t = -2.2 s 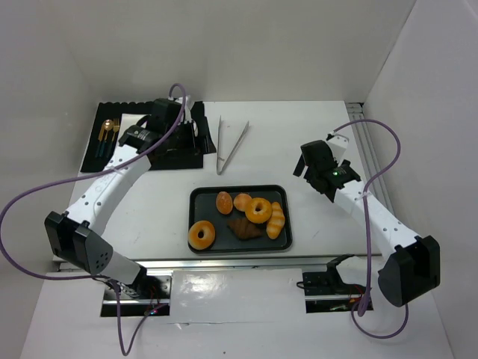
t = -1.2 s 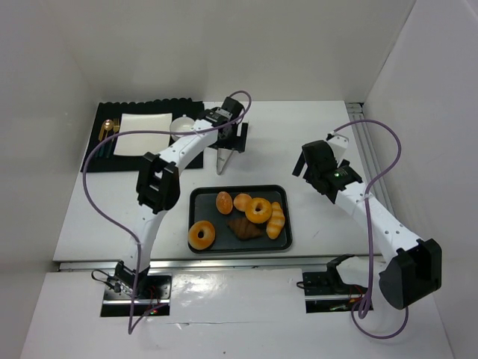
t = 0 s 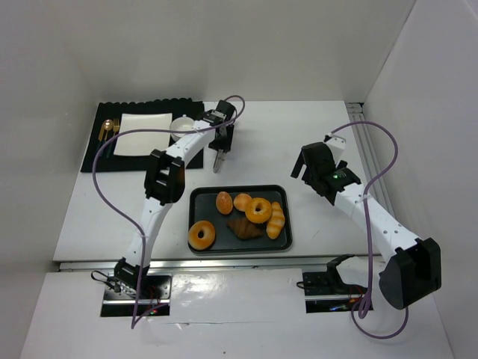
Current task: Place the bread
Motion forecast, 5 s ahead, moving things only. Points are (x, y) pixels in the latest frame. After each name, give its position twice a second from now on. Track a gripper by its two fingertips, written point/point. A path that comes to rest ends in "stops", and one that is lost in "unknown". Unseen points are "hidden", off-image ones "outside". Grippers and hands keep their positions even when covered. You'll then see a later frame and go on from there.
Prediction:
metal tongs: (225, 144) (215, 108) (207, 154) (202, 196) (205, 201) (198, 197) (156, 148) (146, 130) (146, 130) (170, 141) (200, 154)
oval sesame bun: (224, 203) (224, 203) (224, 203) (224, 203) (223, 199) (214, 186) (163, 136) (149, 122) (153, 130) hidden hidden
robot's left gripper: (218, 150)/(226, 151) (214, 117)/(219, 117) (193, 176)/(200, 178) (191, 201)/(204, 202) (194, 209)/(210, 210) (197, 203)/(201, 203) (152, 154)/(155, 153) (140, 137)/(147, 133) (138, 142)/(151, 135) (134, 135)/(148, 127) (186, 158)/(201, 158)

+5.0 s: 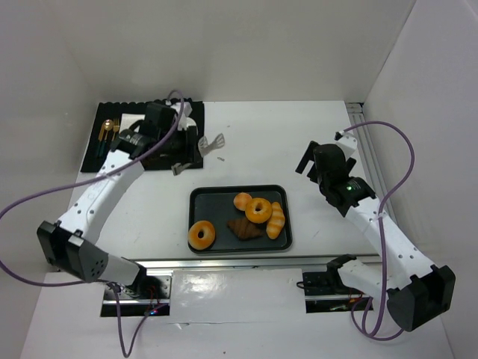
metal tongs: (199, 153) (212, 181) (219, 202) (202, 194) (159, 165) (135, 148) (124, 138) (130, 132) (165, 128) (215, 126) (230, 131)
small round bun: (243, 202) (243, 202) (243, 202) (226, 190) (178, 155) (145, 141) (128, 138) stops
robot's left gripper: (186, 158)/(201, 158) (203, 207)/(216, 207) (208, 206)/(220, 206) (206, 200)/(213, 200) (155, 168)/(162, 166) (122, 148)/(127, 144) (119, 150)/(129, 140) (108, 136)/(119, 126) (169, 138)/(180, 135) (211, 120)/(222, 120) (221, 137)/(234, 139)

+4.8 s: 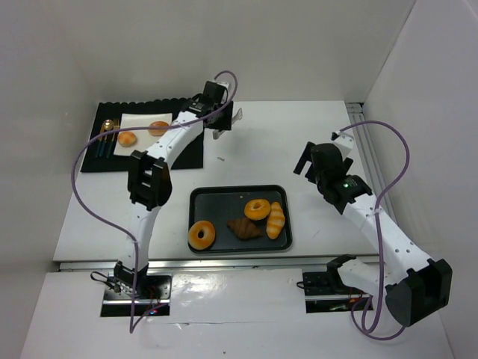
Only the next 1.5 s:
metal tongs: (227, 123) (236, 145) stops
robot's left gripper: (219, 126)/(230, 127) (221, 139)/(239, 144) (215, 135)/(237, 140) (202, 173)/(224, 176)

